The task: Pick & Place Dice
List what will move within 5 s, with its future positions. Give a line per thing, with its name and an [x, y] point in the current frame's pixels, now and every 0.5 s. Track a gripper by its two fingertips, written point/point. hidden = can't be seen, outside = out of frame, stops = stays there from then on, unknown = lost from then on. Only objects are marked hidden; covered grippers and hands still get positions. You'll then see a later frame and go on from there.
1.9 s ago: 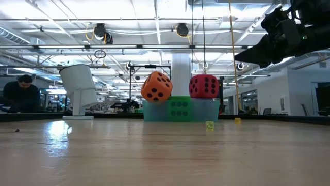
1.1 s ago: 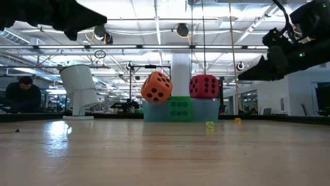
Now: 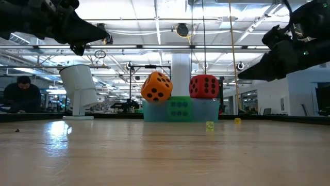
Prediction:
robot's right gripper: [239, 74]/[239, 74] [249, 92]/[250, 93] [240, 107]/[247, 108] [236, 121]/[244, 121] [239, 124]/[246, 123] [239, 124]/[246, 123] [241, 125]/[244, 124] [237, 120]/[238, 119] [219, 86]/[220, 86] [206, 98]/[208, 98] [202, 97]/[209, 96]

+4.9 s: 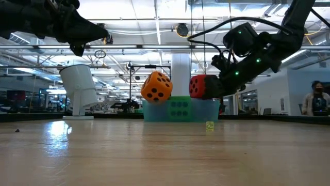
robot's right gripper: [203, 98]/[210, 97] [198, 52]/[201, 54] [236, 32]/[232, 36] [234, 34]/[232, 36] [234, 37]/[233, 38] [233, 41]/[232, 41] [230, 47]/[229, 48] [234, 65]/[230, 69] [220, 102]/[214, 101] [214, 129]/[210, 125] [213, 137]/[210, 134]

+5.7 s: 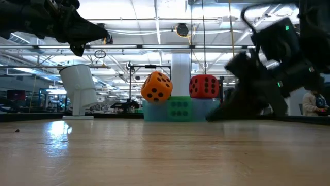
robot's left gripper: [107, 28]/[107, 27] [107, 28]/[107, 27] [107, 29]/[107, 27] [107, 29]/[107, 27] [107, 29]/[107, 27] [108, 25]/[108, 23] [161, 32]/[162, 31] [191, 49]/[191, 48] [194, 54]/[195, 53] [191, 55]/[191, 55] [192, 40]/[192, 39]
robot's right gripper: [208, 121]/[208, 120] [195, 84]/[197, 84] [199, 93]/[201, 92] [199, 95]/[204, 95] [198, 96]/[204, 93] [194, 87]/[198, 82] [193, 81]/[197, 75] [191, 75]/[194, 68] [189, 71]/[193, 63] [187, 68]/[191, 61] [188, 70]/[193, 64]

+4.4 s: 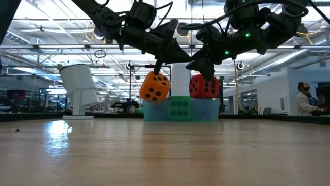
robot's left gripper: [192, 55]/[192, 55] [193, 48]/[193, 48] [185, 19]/[185, 19] [192, 46]/[192, 46] [192, 56]/[192, 55] [189, 58]/[189, 58] [188, 33]/[188, 33] outside outside [91, 3]/[91, 3] [86, 25]/[86, 25]
robot's right gripper: [187, 68]/[191, 60] [188, 68]/[192, 61] [193, 78]/[195, 70] [190, 73]/[191, 64] [186, 69]/[188, 60] [184, 65]/[187, 57] [190, 58]/[195, 53] [209, 11]/[208, 15] outside [234, 28]/[234, 28] [241, 51]/[241, 51]

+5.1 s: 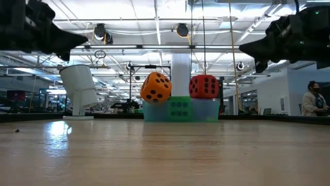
robot's left gripper: [86, 34]/[86, 34] [87, 44]/[87, 44] stops

